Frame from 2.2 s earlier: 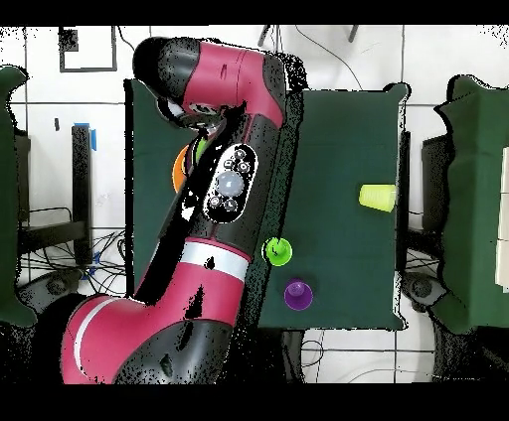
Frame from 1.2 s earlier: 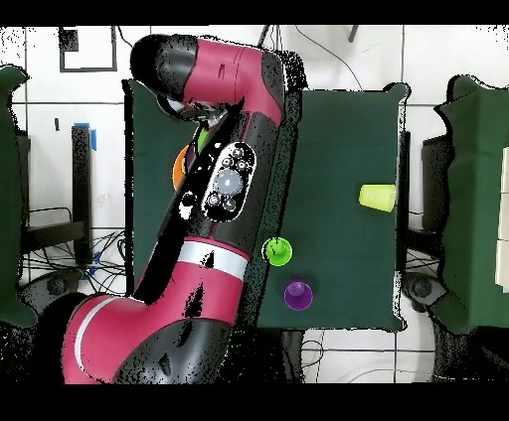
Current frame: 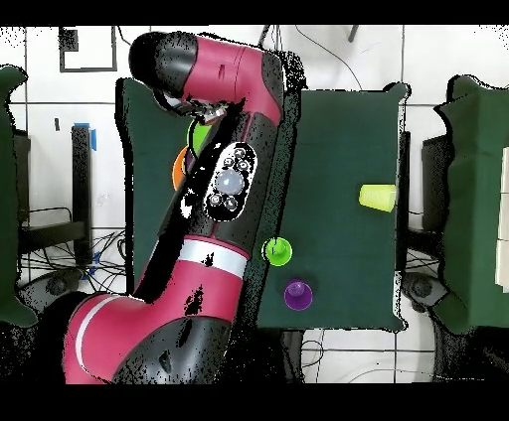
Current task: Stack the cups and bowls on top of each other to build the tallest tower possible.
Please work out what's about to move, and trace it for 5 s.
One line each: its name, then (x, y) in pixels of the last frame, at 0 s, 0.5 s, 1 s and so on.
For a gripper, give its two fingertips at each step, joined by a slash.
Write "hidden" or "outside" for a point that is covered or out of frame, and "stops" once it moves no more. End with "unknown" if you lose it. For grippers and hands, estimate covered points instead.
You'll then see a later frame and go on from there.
gripper: (216, 111)/(216, 111) (215, 111)/(215, 111) (216, 112)/(216, 112) (217, 115)/(217, 115) (216, 120)/(216, 120) (216, 120)/(216, 120) (216, 120)/(217, 120) (213, 112)/(220, 128) (213, 112)/(220, 127) (209, 103)/(217, 120) (205, 80)/(213, 100)

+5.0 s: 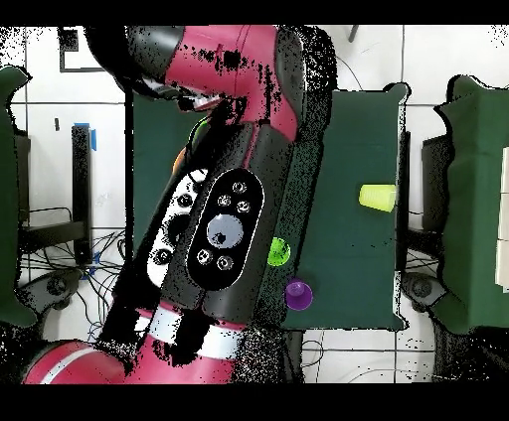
gripper: (206, 79)/(214, 99) (231, 90)/(238, 113) (283, 105)/(287, 128) (317, 120)/(320, 141) (317, 129)/(319, 149) (306, 139)/(309, 158) (301, 143)/(304, 162) (303, 135)/(306, 154) (299, 138)/(302, 156) (284, 137)/(288, 156) (279, 137)/(284, 156)

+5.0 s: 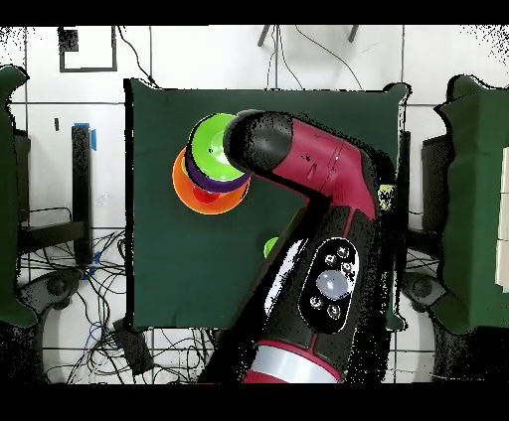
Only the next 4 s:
gripper: (279, 137)/(284, 156) (281, 136)/(285, 154) (285, 135)/(289, 153) (286, 136)/(289, 154) (280, 138)/(283, 156) (269, 145)/(272, 162) (270, 156)/(272, 173) (272, 160)/(274, 177) (271, 161)/(273, 178)

